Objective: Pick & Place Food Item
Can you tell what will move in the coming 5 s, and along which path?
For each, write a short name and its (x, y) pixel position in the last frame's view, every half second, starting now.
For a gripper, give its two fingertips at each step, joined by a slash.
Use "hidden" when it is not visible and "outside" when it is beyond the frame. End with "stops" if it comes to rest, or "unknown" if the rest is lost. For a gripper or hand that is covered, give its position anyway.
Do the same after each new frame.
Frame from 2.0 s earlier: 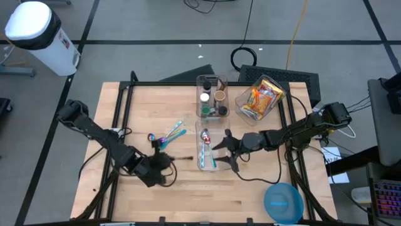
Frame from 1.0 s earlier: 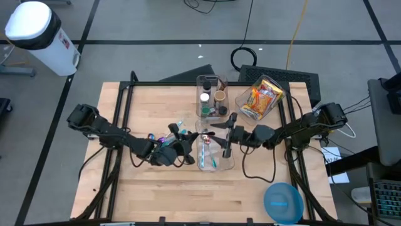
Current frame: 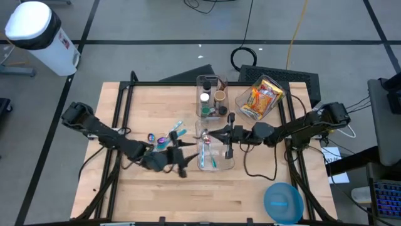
dark metal spoon: (206, 136) (216, 139) (216, 142) (214, 145) stops
iridescent spoon: (155, 148) (155, 148) (155, 148) (155, 148) (155, 148) (155, 148) (155, 148) (153, 146) (153, 143) (171, 146) (187, 158)
robot's left gripper: (198, 143)/(200, 152) (189, 151)/(190, 168) (189, 145)/(191, 161) (189, 145)/(191, 160) (187, 149)/(188, 165) (156, 146)/(164, 153) (145, 142)/(156, 145) (148, 141)/(151, 142) (156, 137)/(156, 137) (183, 154)/(183, 154) (197, 159)/(197, 159)
robot's right gripper: (209, 134)/(209, 134) (217, 140)/(217, 140) (213, 141)/(213, 141) (214, 152)/(213, 146) (216, 157)/(214, 148) (217, 161)/(215, 151) (217, 160)/(215, 151) (217, 160)/(215, 151) (217, 160)/(215, 151) (215, 158)/(212, 149) (210, 158)/(207, 148)

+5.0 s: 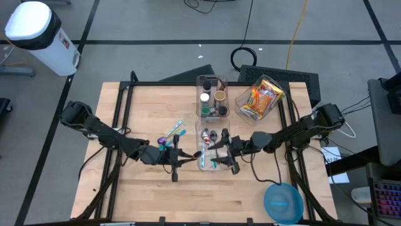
iridescent spoon: (187, 158) (187, 158) (187, 158) (189, 157) (194, 156) (212, 148) (224, 144) (222, 145) (221, 145) (218, 150) (216, 154)
robot's left gripper: (197, 159)/(197, 159) (197, 159)/(197, 160) (197, 158)/(197, 158) (197, 157)/(197, 158) (198, 155)/(198, 158) (189, 157)/(186, 175) (190, 152)/(188, 170) (190, 151)/(189, 169) (190, 151)/(189, 169) (184, 145)/(186, 162) (166, 126)/(176, 135)
robot's right gripper: (211, 159)/(208, 149) (200, 160)/(198, 150) (200, 159)/(197, 150) (198, 156)/(198, 153) (198, 156)/(198, 156) (216, 157)/(216, 157) (222, 144)/(222, 144) (221, 144)/(221, 144) (222, 149)/(222, 143) (220, 152)/(219, 145) (221, 154)/(220, 146)

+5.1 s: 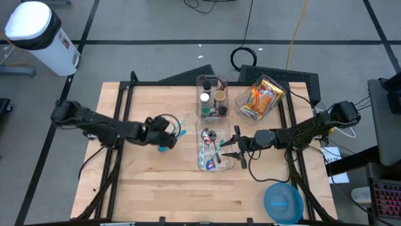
silver spoon with patterned teal handle: (170, 133) (170, 133) (170, 133) (170, 133) (170, 133) (170, 132) (169, 131) (173, 135) (185, 155) (191, 169) (191, 174)
small iridescent spoon: (170, 136) (170, 136) (170, 136) (170, 136) (170, 135) (169, 133) (168, 132) (175, 137) (179, 142) stops
robot's left gripper: (166, 124)/(176, 133) (170, 120)/(180, 128) (170, 121)/(178, 129) (169, 121)/(176, 127) (167, 123)/(173, 129) (168, 127)/(170, 129) (169, 124)/(169, 124) (177, 128)/(177, 129) (192, 152)/(192, 152) (197, 171)/(197, 172) (197, 173)/(196, 174)
robot's right gripper: (221, 154)/(220, 146) (221, 154)/(220, 146) (221, 154)/(220, 146) (221, 154)/(220, 146) (221, 154)/(220, 146) (221, 154)/(220, 146) (221, 153)/(220, 147) (221, 153)/(220, 146) (220, 152)/(219, 144) (206, 172)/(204, 158) (201, 179)/(199, 173)

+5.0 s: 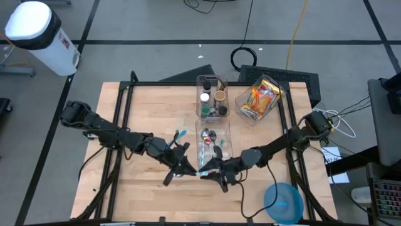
silver spoon with patterned teal handle: (191, 174) (191, 175) (191, 175) (191, 176) (199, 169) (211, 148) (215, 138) (217, 143) stops
robot's left gripper: (197, 173)/(196, 174) (196, 174)/(196, 175) (197, 173)/(196, 174) (196, 173)/(196, 174) (200, 158)/(199, 165) (192, 149)/(193, 158) (192, 149)/(193, 158) (192, 149)/(192, 158) (191, 149)/(192, 158) (166, 144)/(170, 151) (162, 145)/(166, 150)
robot's right gripper: (201, 179)/(199, 173) (201, 178)/(200, 175) (203, 183)/(202, 176) (201, 178)/(201, 177) (202, 179)/(201, 177) (218, 146)/(218, 145) (215, 135)/(216, 134) (214, 138)/(216, 133) (213, 153)/(214, 145) stops

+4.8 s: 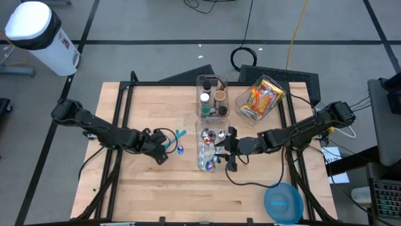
teal plastic spoon: (172, 140) (172, 140) (173, 141) (174, 142) (176, 141) (179, 133) (198, 140) (208, 139) (208, 139) (210, 140) (218, 146)
small iridescent spoon: (179, 142) (179, 142) (179, 146) (179, 151) (179, 156) (178, 159) stops
robot's left gripper: (162, 143)/(165, 149) (161, 144)/(165, 150) (160, 145)/(163, 151) (160, 146)/(162, 148) (159, 145)/(160, 145) (167, 135)/(167, 135) (187, 139)/(187, 140) (198, 140)/(198, 140) (198, 139)/(198, 139) (199, 141)/(199, 142) (197, 145)/(198, 153)
robot's right gripper: (214, 154)/(215, 146) (214, 154)/(215, 146) (214, 154)/(215, 146) (214, 154)/(215, 146) (214, 154)/(215, 146) (214, 154)/(215, 146) (214, 153)/(215, 146) (210, 142)/(211, 134) (216, 143)/(216, 135) (217, 138)/(217, 138) (218, 140)/(218, 140)

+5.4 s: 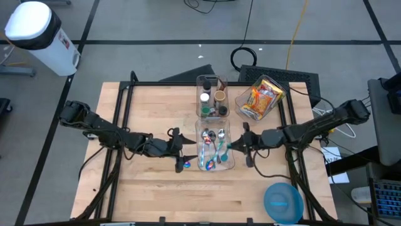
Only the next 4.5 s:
small iridescent spoon: (178, 159) (178, 159) (178, 159) (178, 159) (178, 159) (178, 159) (178, 159) (180, 160) (184, 159) (189, 158)
robot's left gripper: (196, 143)/(198, 156) (196, 143)/(197, 156) (196, 143)/(197, 156) (196, 143)/(197, 156) (195, 143)/(197, 156) (180, 155)/(179, 167) (182, 156)/(180, 168) (181, 161)/(180, 165) (177, 161)/(177, 161) (190, 162)/(190, 163)
robot's right gripper: (227, 146)/(227, 146) (226, 147)/(226, 147) (225, 148)/(225, 147) (225, 148)/(225, 142) (223, 148)/(223, 139) stops

